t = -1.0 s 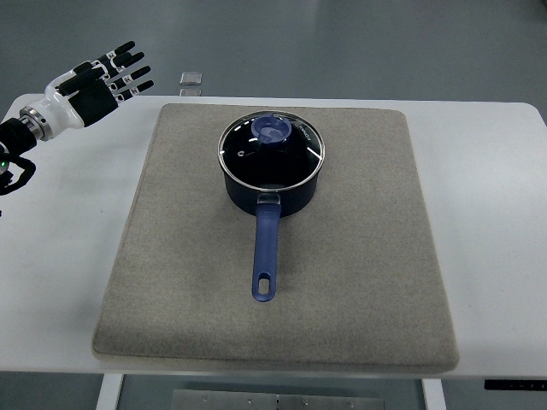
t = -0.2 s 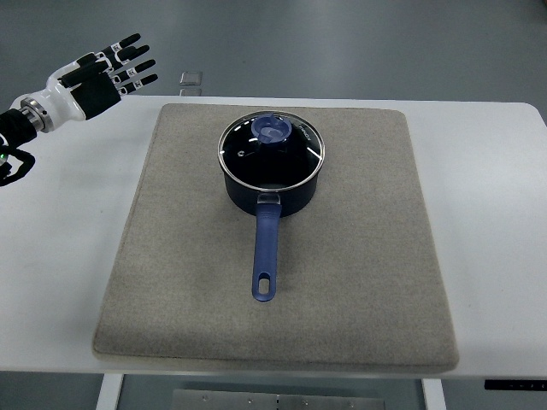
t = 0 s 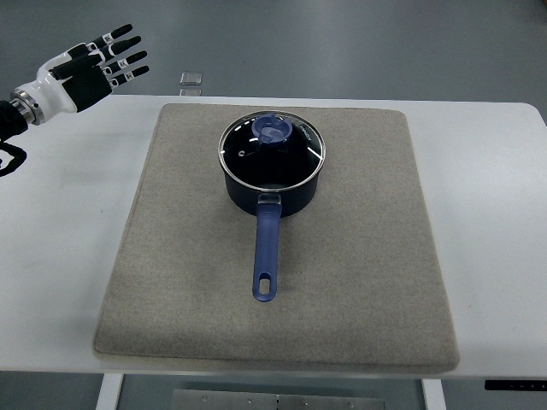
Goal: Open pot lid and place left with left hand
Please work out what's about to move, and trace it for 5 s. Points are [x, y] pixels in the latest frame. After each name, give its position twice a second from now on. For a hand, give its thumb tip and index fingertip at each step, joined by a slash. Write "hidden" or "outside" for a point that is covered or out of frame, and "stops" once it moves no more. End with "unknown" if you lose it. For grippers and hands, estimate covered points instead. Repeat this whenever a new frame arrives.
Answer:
glass lid with blue knob: [271, 149] [271, 149] [271, 149] [271, 149] [271, 149] [271, 149] [271, 150] [272, 150] [275, 142] [216, 114] [165, 131]
black and white robot hand: [99, 58]/[131, 26] [137, 73]/[168, 24] [176, 88]/[205, 21] [211, 112]/[257, 44] [235, 145]/[296, 101] [251, 145]/[310, 110] [254, 144]/[305, 114] [255, 145]/[296, 122] [257, 136]/[295, 117] [203, 112]/[235, 90] [155, 130]/[182, 109]

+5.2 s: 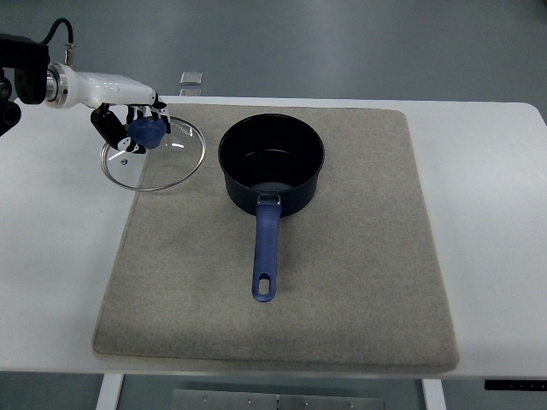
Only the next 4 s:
glass lid with blue knob: [153, 152] [162, 178] [170, 180] stops
black and white robot hand: [143, 151]/[169, 131] [153, 178]/[177, 159] [157, 178]/[190, 146] [155, 166]/[192, 116] [128, 99]/[142, 37] [82, 74]/[100, 31] [62, 83]/[93, 52] [75, 84]/[107, 55] [101, 77]/[134, 47]

